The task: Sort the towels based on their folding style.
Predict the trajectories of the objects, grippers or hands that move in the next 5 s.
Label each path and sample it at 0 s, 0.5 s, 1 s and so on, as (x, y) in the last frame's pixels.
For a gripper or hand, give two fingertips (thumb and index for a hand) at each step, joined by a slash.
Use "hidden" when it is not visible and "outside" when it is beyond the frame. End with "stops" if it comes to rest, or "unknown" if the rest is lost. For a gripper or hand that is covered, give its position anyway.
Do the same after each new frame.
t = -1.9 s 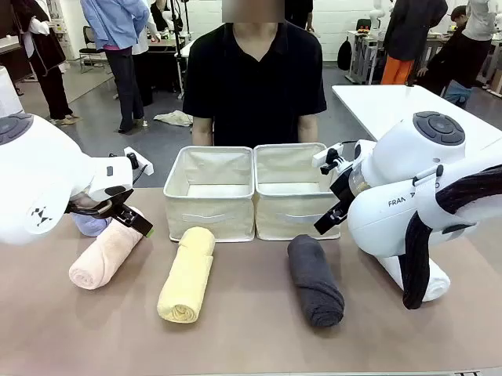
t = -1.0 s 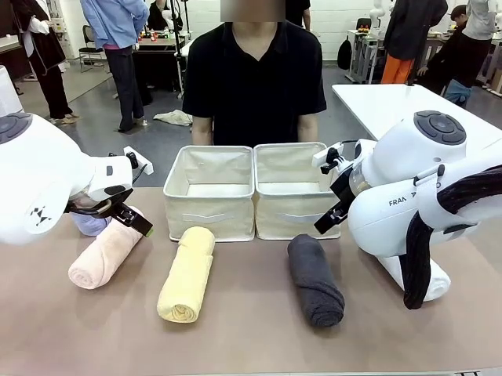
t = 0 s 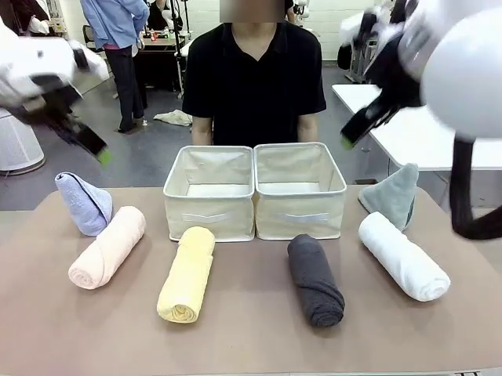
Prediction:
hand on the right: outside outside outside outside outside outside outside outside (276, 129)/(277, 134) (311, 141)/(318, 151) (304, 236)/(338, 255)
robot's left gripper: (107, 161)/(77, 142) (78, 113)/(45, 92) (81, 119)/(48, 97) (50, 108)/(32, 100) outside outside outside outside stops
robot's right gripper: (381, 121)/(346, 144) (399, 89)/(360, 113) (397, 92)/(358, 115) (419, 82)/(412, 78) (472, 90)/(478, 78) outside outside outside stops

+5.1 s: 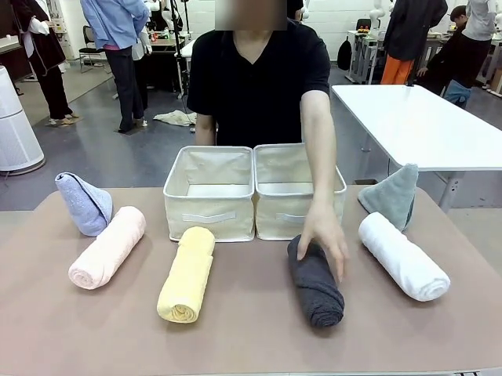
dark grey rolled towel: (315, 280) (316, 273) (310, 211) (296, 138) (292, 154) (291, 175) (291, 179) stops
hand on the right: (300, 258)/(340, 280) (293, 265)/(341, 282) (299, 210)/(322, 224) (297, 143)/(289, 155) (286, 144)/(282, 163) (278, 165)/(278, 186) (265, 168)/(277, 192) (274, 170)/(288, 193) (304, 168)/(313, 184) (333, 166)/(339, 175) outside
robot's left gripper: outside outside (27, 146)/outside (83, 169)/(41, 172) (83, 168)/(44, 169) (79, 169)/(40, 169) (82, 173)/(43, 173) (89, 185)/(48, 189) (91, 194)/(58, 197) (85, 194)/(64, 196) (77, 193)/(69, 194)

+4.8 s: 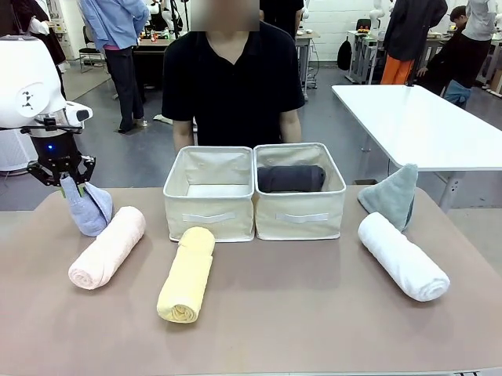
yellow rolled towel: (187, 276) (187, 276) (187, 276) (187, 276) (187, 276) (187, 276) (186, 276) (186, 276) (169, 250) (194, 168) (246, 149)
blue triangle-folded towel: (89, 206) (78, 202) (40, 181) (5, 159) (20, 143) (75, 120) (110, 138) (50, 173) (14, 187) (17, 183) (36, 163)
hand on the right: outside outside outside outside (251, 133)/(246, 130) (208, 190)/(203, 197) (174, 250)/(171, 273) (171, 260)/(167, 290) (158, 231)/(147, 246) (196, 152)/(184, 157) (246, 135)/(235, 141)
robot's left gripper: (76, 195)/(72, 196) (74, 191)/(66, 191) (24, 167)/(16, 167) outside outside (52, 93)/(44, 91) (103, 119)/(98, 117) outside outside outside outside

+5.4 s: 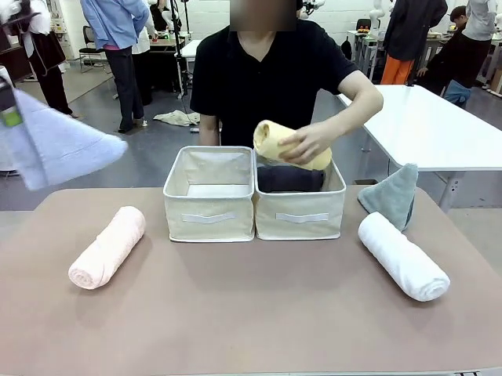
yellow rolled towel: (293, 146) (293, 164) (295, 170) (294, 180) (293, 189) stops
blue triangle-folded towel: (55, 143) (113, 130) (107, 130) (157, 133) (197, 139) (201, 155) (204, 169) (200, 179) (198, 187) (197, 193) (196, 194)
hand on the right: (289, 134)/(278, 143) (282, 155)/(271, 164) (282, 161)/(271, 172) (282, 173)/(270, 184) (283, 182)/(272, 194) (284, 177)/(280, 194) (288, 175)/(289, 195) (298, 180)/(296, 197) (299, 184)/(299, 201) (296, 185)/(294, 201) (286, 185)/(290, 199)
robot's left gripper: (11, 123)/(6, 119) (89, 107)/(84, 103) (83, 107)/(79, 102) (150, 108)/(150, 104) (175, 110)/(177, 106) (182, 132)/(183, 128) (187, 147)/(188, 143) (186, 157)/(187, 153) (186, 169)/(187, 166) (188, 180)/(189, 176) (187, 187)/(188, 183)

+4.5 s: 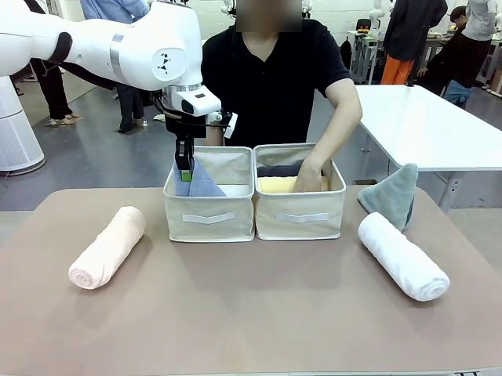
hand on the left: outside outside outside outside outside outside outside outside outside (209, 146)/(203, 155) (186, 139)/(180, 148)
hand on the right: (296, 185)/(294, 201) (286, 185)/(290, 199) (275, 184)/(286, 197) (278, 185)/(295, 197) (309, 146)/(316, 151) outside outside outside outside outside outside
robot's left gripper: (188, 180)/(189, 176) (187, 187)/(188, 183) (186, 188)/(187, 184) (184, 191)/(188, 176) (184, 190)/(188, 172) (184, 185)/(189, 166) (155, 149)/(162, 133) (15, 124)/(27, 110) outside outside outside/(10, 111)

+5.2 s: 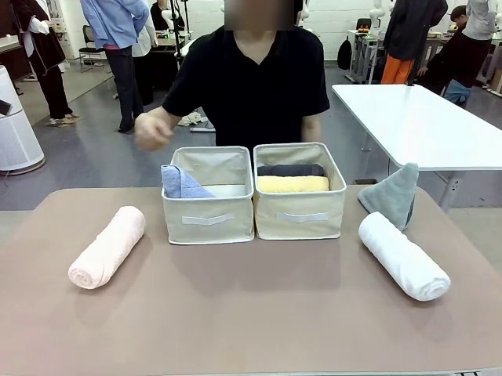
pink rolled towel: (108, 248) (108, 248) (106, 234) (146, 125) (280, 131) (293, 173) hidden hidden hidden hidden hidden
hand on the left: (171, 135)/(165, 143) (116, 243)/(77, 254) (119, 231)/(78, 235) (153, 129)/(136, 149) (276, 130)/(289, 129) (279, 175)/(300, 176) (282, 198)/(304, 200) (290, 190)/(311, 194) (254, 140)/(266, 138) (238, 128)/(246, 127) (230, 129)/(237, 131)
robot's right gripper: outside outside outside outside/(486, 84) (466, 132)/(433, 136) (461, 138)/(429, 141) (459, 137)/(426, 142) (433, 156)/(402, 163) (430, 171)/(399, 175) (422, 183)/(402, 185) (418, 186)/(405, 187)

